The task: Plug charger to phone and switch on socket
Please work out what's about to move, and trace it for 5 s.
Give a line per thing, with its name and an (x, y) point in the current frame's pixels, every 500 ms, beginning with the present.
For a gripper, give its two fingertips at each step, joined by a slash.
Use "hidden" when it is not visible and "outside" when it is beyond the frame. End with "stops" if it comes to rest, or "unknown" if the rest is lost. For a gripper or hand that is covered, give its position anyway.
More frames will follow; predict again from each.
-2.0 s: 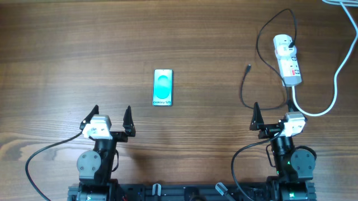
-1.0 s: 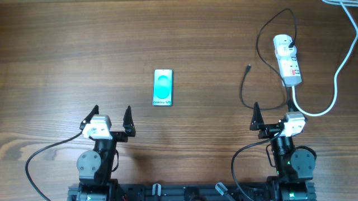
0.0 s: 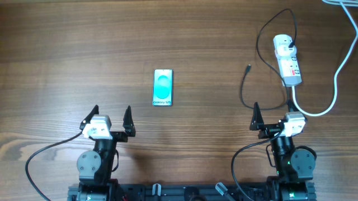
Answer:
robot's left gripper: (98, 106)/(128, 107) (98, 106)/(128, 107) (98, 106)/(128, 107) (98, 106)/(128, 107) (98, 106)/(128, 107) (98, 106)/(128, 107) (104, 110)/(130, 109) (98, 104)/(127, 102) (109, 86)/(140, 84) (132, 86)/(161, 86) (134, 81)/(163, 82)

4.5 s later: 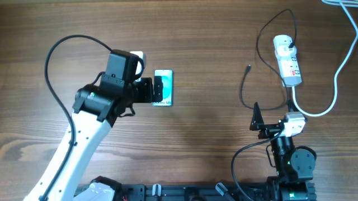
robot's left gripper: (132, 86)/(161, 86) (134, 81)/(163, 82) (140, 79)/(168, 79) (143, 80)/(170, 79) (149, 84)/(174, 87) (151, 87)/(175, 90) (157, 89)/(170, 91) stops

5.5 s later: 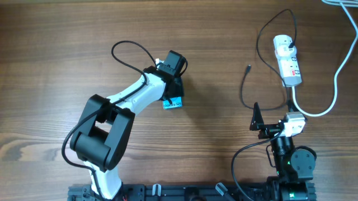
Galaxy S25 phone: (171, 90) (170, 91) (169, 87) (173, 92) (178, 100) (184, 108) (183, 109) (182, 108) (183, 107) (185, 100) (187, 92)
robot's left gripper: (165, 93)/(179, 91) (165, 93)/(179, 91) (162, 90)/(177, 88) (159, 91)/(175, 89) (167, 106)/(183, 103) (177, 112)/(192, 107) (176, 112)/(191, 106) (176, 112)/(190, 106) (176, 111)/(191, 105) (181, 101)/(195, 94) (183, 95)/(197, 88)
robot's right gripper: (256, 103)/(287, 100) (256, 103)/(287, 100) (256, 103)/(287, 100) (256, 103)/(287, 100) (256, 103)/(287, 100) (256, 103)/(287, 100) (256, 103)/(287, 100) (256, 103)/(287, 100) (256, 103)/(287, 101) (249, 103)/(258, 107) (238, 110)/(249, 109)

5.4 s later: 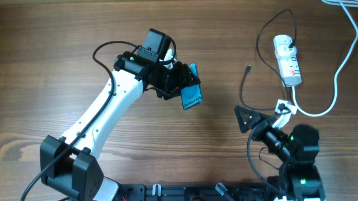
Galaxy S25 phone: (189, 87) (185, 80) (181, 76) (182, 71) (188, 72) (194, 74) (199, 78) (199, 78) (198, 77) (196, 82) (195, 83)
robot's left gripper: (184, 91)/(197, 83) (180, 85)/(193, 77) (176, 81)/(188, 72) (177, 77)/(188, 65) (181, 79)/(192, 68) (187, 79)/(198, 67) (192, 84)/(204, 72) (192, 84)/(204, 72) (191, 84)/(203, 72) (187, 88)/(205, 69) (155, 73)/(174, 53)
robot's right gripper: (236, 107)/(251, 111) (230, 102)/(244, 110) (218, 95)/(232, 95) (195, 92)/(209, 85) (192, 81)/(202, 79) (194, 80)/(201, 79) (195, 81)/(200, 81) (195, 82)/(198, 82) (196, 82)/(197, 82) (195, 84)/(195, 84) (200, 87)/(200, 88)

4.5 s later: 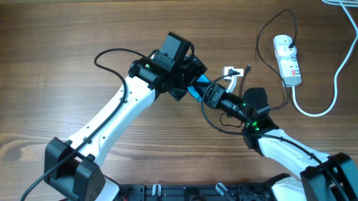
Galaxy S25 phone: (196, 82) (195, 83) (190, 89) (190, 91) (190, 93) (190, 90) (186, 86) (178, 84) (180, 87) (182, 91) (183, 92)
robot's left gripper: (187, 88)/(205, 69) (155, 73)/(174, 53) (141, 91)/(163, 71) (172, 97)/(193, 78) (185, 96)/(194, 83) (189, 92)/(192, 89) (191, 87)/(191, 86) (175, 79)/(175, 79) (179, 83)/(179, 83) (183, 86)/(183, 86) (183, 86)/(184, 86)
robot's right gripper: (195, 84)/(195, 84) (200, 87)/(200, 88) (196, 90)/(195, 91) (194, 93)/(194, 94) (194, 95)/(194, 96) (194, 95)/(194, 96) (195, 92)/(194, 97) (195, 94)/(198, 110) (217, 89)/(230, 96) (237, 62)/(255, 70) (246, 71)/(250, 72)

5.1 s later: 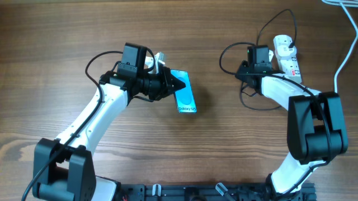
Galaxy S25 phone: (183, 92) (183, 92) (189, 77) (195, 63) (197, 55) (198, 49) stops
black charger cable: (271, 67) (264, 68) (256, 75) (248, 82) (247, 74) (246, 71) stops
robot's left gripper: (183, 86)/(184, 86) (183, 86)/(184, 86) (184, 83)/(184, 83) (195, 56)/(196, 56) (198, 48)/(198, 48) (199, 41)/(199, 41) (199, 42)/(199, 42) stops
robot's right gripper: (247, 73)/(247, 73) (231, 84)/(231, 84) (222, 107)/(222, 107) (210, 121)/(210, 120) (208, 98)/(208, 98) (208, 91)/(208, 91) stops

